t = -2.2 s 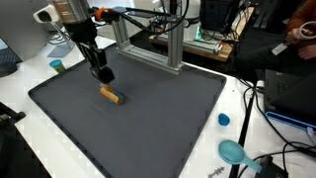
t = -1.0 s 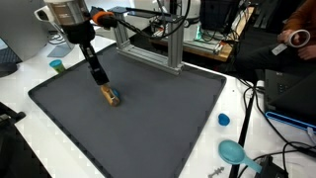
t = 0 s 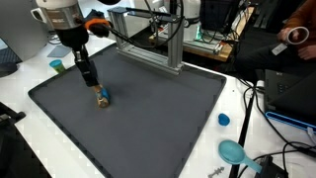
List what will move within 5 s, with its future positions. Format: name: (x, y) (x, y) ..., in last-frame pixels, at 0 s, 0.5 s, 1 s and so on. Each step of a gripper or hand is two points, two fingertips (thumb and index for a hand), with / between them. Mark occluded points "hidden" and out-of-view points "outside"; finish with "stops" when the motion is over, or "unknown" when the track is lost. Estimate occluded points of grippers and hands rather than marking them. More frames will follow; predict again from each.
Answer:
wooden roller: (100, 94) (102, 93) (104, 92) (105, 90) (108, 86) (111, 85) (117, 83) (124, 73) (127, 59) (120, 54) (113, 59)
blue play dough: (104, 95) (105, 96) (105, 98) (107, 97) (110, 93) stops
white VR controller: (296, 36) (300, 25) (304, 14) (305, 10) (302, 17) (304, 19) hidden hidden hidden (298, 4) (303, 5)
hand on the left: (289, 32)/(284, 39) (294, 22)/(288, 29) (298, 12)/(293, 19) (299, 9)/(293, 15) (295, 17)/(289, 25) (298, 22)/(295, 29) (301, 8)/(296, 13) (301, 1)/(295, 5) (297, 1)/(290, 5) (292, 3)/(287, 9) (294, 7)/(289, 14)
gripper: (89, 69)/(90, 77) (89, 70)/(91, 77) (93, 68)/(96, 75) (95, 64)/(99, 70) (98, 62)/(101, 68) (99, 64)/(104, 68) (102, 64)/(108, 66) (108, 50)/(117, 52) (112, 37)/(123, 35) (102, 30)/(114, 26) (97, 34)/(109, 29)

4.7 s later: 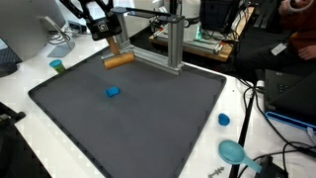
wooden roller: (116, 53) (111, 61) (96, 69) (101, 74) (105, 78) (107, 80) (109, 83) (112, 87) (112, 87) (110, 84) (109, 82)
white VR controller: (298, 4) (305, 6) (311, 1) hidden hidden hidden (309, 23) (303, 5) hidden hidden (292, 5)
hand on the left: (290, 5)/(286, 11) (296, 7)/(291, 15) (303, 3)/(298, 9) (307, 6)/(302, 12) (308, 11)/(303, 18) (307, 16)/(302, 23) (303, 23)/(299, 30) (294, 6)/(290, 13) outside outside (284, 4)/(280, 11)
gripper: (97, 29)/(109, 25) (93, 39)/(106, 35) (83, 47)/(95, 44) (87, 54)/(99, 51) (93, 63)/(104, 59) (98, 66)/(108, 62) (98, 66)/(108, 62) (100, 70)/(109, 65) (96, 70)/(107, 65) (92, 60)/(103, 57) (95, 64)/(105, 60)

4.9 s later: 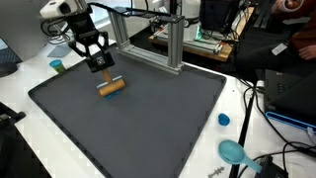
white VR controller: (291, 3) (299, 16) (301, 16) (299, 3) hidden (287, 0) (291, 6) (295, 14) (297, 20) (299, 24) (299, 25)
hand on the left: (283, 2)/(279, 9) (291, 15)/(285, 22) (293, 16)/(288, 22) (289, 3)/(285, 10) outside (281, 1)/(277, 6) (285, 7)/(280, 13) (288, 14)/(283, 21) (291, 20)/(285, 26) (293, 23)/(287, 29) (294, 24)/(288, 30)
gripper: (96, 64)/(106, 60) (95, 64)/(105, 60) (95, 65)/(105, 61) (95, 65)/(105, 61) (90, 58)/(101, 55) (92, 59)/(103, 55) (96, 63)/(106, 59) (96, 63)/(106, 60) (96, 64)/(106, 61) stops

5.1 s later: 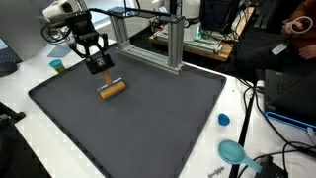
wooden roller: (109, 85) (109, 85) (109, 86) (108, 86) (108, 87) (108, 83) (108, 79) (109, 75) (119, 74) (126, 42) (127, 21)
white VR controller: (299, 25) (300, 25) hidden hidden hidden hidden (290, 14) (297, 3) hidden hidden hidden
hand on the left: (294, 24)/(288, 30) (294, 24)/(288, 31) outside outside outside outside (288, 10)/(282, 17) (291, 3)/(285, 9) outside outside outside
gripper: (96, 66)/(106, 62) (96, 67)/(105, 63) (97, 70)/(107, 65) (91, 72)/(102, 69) (95, 66)/(107, 63) (97, 64)/(108, 62) (96, 60)/(106, 58) (96, 57)/(106, 55) (108, 56)/(118, 53) (116, 12)/(130, 12) outside

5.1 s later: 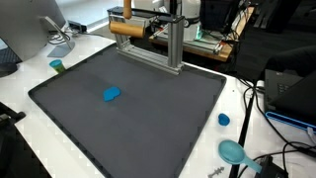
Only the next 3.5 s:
wooden roller: (127, 18) (136, 23) (145, 28) (151, 31) (152, 29) (157, 29) (159, 31) (159, 32)
gripper: outside outside (146, 0)/(156, 1) (145, 0)/(155, 1) outside/(153, 0) (151, 1)/(159, 1) (152, 1)/(162, 1) outside

